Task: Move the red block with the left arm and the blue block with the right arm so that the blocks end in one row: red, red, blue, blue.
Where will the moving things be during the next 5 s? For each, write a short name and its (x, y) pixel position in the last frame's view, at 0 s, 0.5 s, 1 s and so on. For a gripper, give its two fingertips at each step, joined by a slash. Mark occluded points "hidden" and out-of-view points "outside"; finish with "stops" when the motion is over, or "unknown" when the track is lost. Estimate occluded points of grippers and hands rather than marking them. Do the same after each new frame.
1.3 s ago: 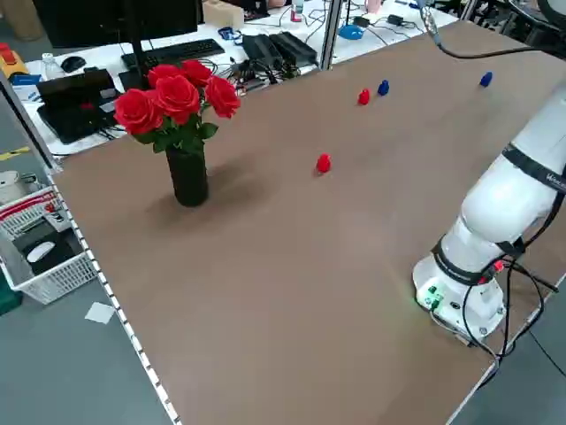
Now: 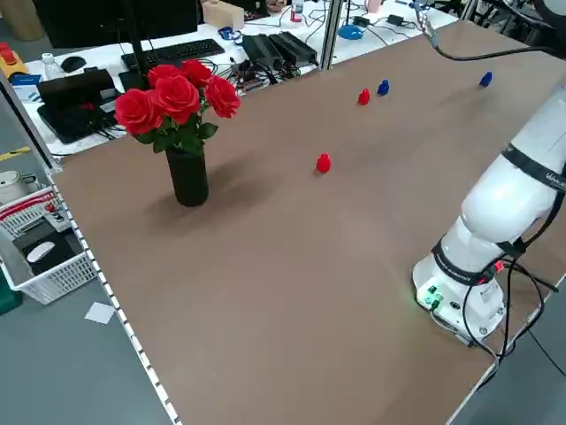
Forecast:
left gripper: outside outside outside (298, 96)/(323, 88) (298, 107)/(322, 99) (297, 118)/(321, 109) (304, 135)/(327, 126) (309, 147)/(332, 138) (312, 152)/(334, 143) (314, 157)/(336, 148) (316, 160)/(334, 153)
right gripper: outside outside outside (485, 72)/(493, 75) (485, 73)/(493, 76) (485, 73)/(493, 76) (486, 73)/(493, 76) (485, 72)/(492, 75) (484, 72)/(491, 74) (483, 71)/(490, 74) (475, 70)/(482, 73)

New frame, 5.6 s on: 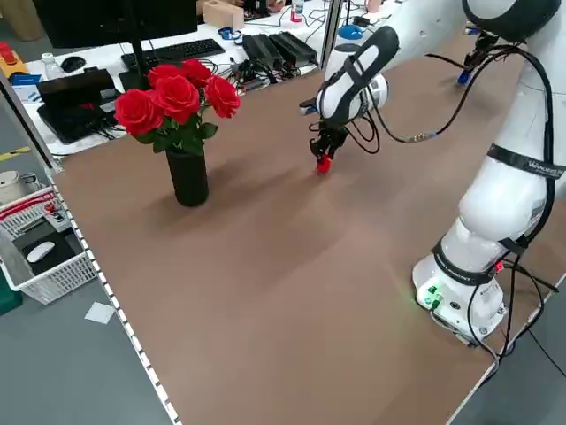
red block: (324, 163) (324, 158) (325, 152) (330, 141) (335, 132) (341, 123) (348, 113) (346, 110) (344, 107) stops
blue block: (464, 76) (455, 77) (446, 77) (436, 77) (429, 78) (422, 79) (416, 80) (411, 80) (407, 80) stops
left gripper: (319, 163)/(330, 158) (320, 157)/(329, 153) (321, 149)/(330, 146) (327, 139)/(336, 136) (333, 130)/(341, 126) (339, 120)/(347, 117) (345, 111)/(353, 107) (343, 108)/(351, 104) (341, 105)/(349, 102) (339, 102)/(351, 97) (337, 100)/(353, 94)
right gripper: (463, 70)/(471, 73) (454, 70)/(461, 73) (445, 70)/(452, 73) (435, 70)/(442, 73) (427, 71)/(435, 73) (421, 72)/(428, 74) (414, 73)/(421, 75) (409, 73)/(417, 75) (404, 73)/(412, 75) stops

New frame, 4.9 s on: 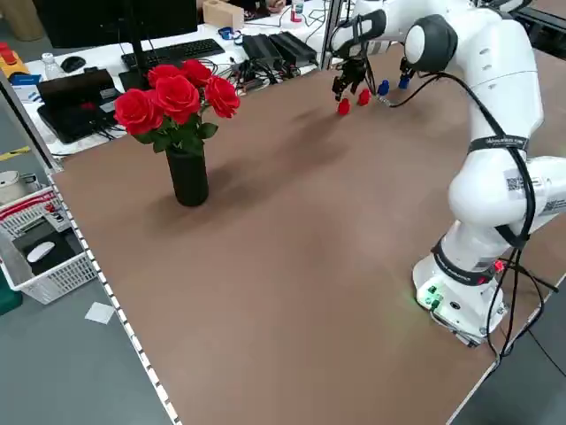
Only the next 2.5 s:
right gripper: (401, 74)/(410, 78) (410, 53)/(423, 55) (420, 32)/(436, 31) outside outside outside

